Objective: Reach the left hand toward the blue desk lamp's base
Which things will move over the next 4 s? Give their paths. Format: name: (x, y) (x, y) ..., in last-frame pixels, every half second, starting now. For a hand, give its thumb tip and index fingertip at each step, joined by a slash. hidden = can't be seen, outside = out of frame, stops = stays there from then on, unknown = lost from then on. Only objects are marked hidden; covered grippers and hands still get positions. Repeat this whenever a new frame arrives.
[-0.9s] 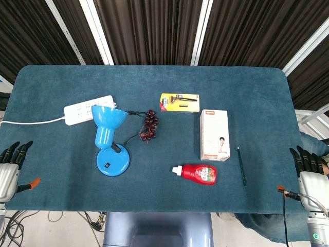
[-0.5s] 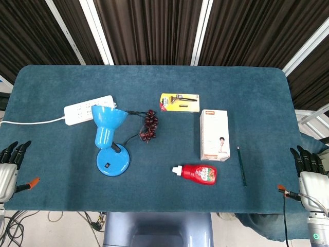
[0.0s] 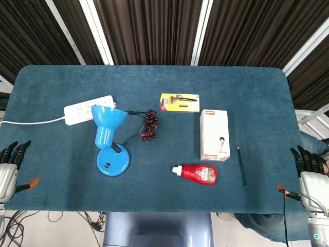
left robot hand: (39, 178)/(30, 141) (42, 175)/(34, 140) (55, 172)/(57, 145) (73, 176)/(83, 155) (87, 181)/(99, 162) (93, 182)/(105, 163) (95, 182)/(108, 164) (96, 184)/(108, 165) (94, 181)/(106, 162)
right robot hand: (278, 186)/(291, 148) (279, 185)/(293, 148) (281, 185)/(295, 148) (283, 185)/(297, 148) stops

